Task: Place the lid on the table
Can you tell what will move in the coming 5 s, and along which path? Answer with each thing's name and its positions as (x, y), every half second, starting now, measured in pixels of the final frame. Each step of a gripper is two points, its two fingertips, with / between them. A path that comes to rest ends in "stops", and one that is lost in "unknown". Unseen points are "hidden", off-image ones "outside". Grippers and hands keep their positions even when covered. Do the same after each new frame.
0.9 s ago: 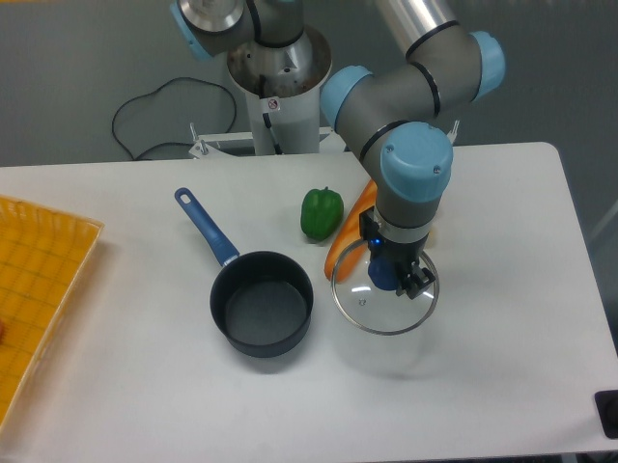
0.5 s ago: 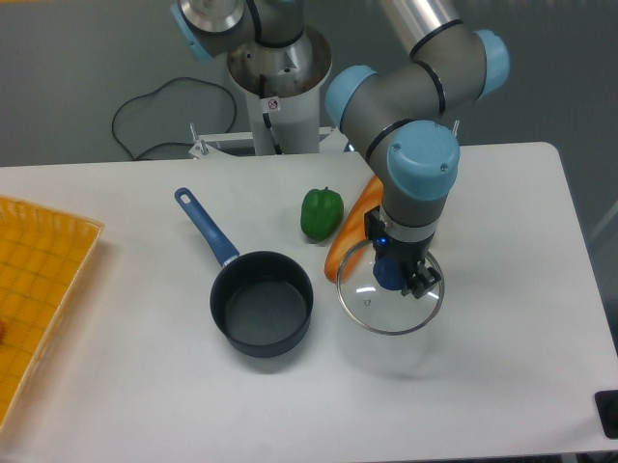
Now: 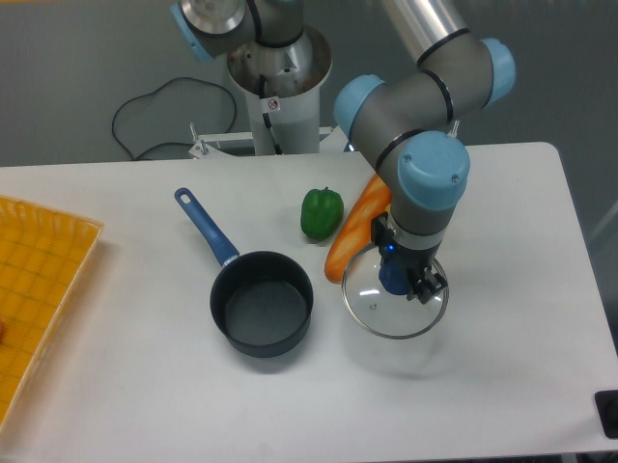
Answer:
glass lid with blue knob: (395, 290) (400, 305) (412, 323) (420, 334) (415, 336) (410, 338) (408, 340) (408, 343) stops
gripper: (406, 289)/(392, 272) (411, 305)/(397, 288) (425, 326)/(411, 308) (432, 336)/(417, 319) (426, 337)/(412, 320) (422, 338)/(407, 322) (419, 341)/(404, 325) (421, 345)/(406, 328) stops

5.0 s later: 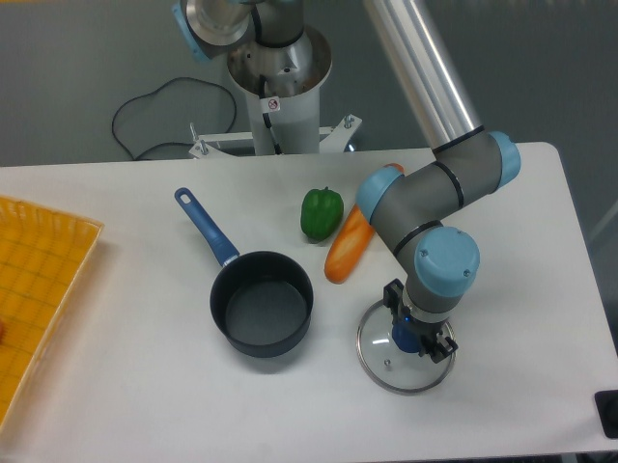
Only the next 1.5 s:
gripper: (417, 346)/(403, 330) (423, 353)/(397, 322) (428, 358)/(394, 318) (434, 347)/(397, 307)

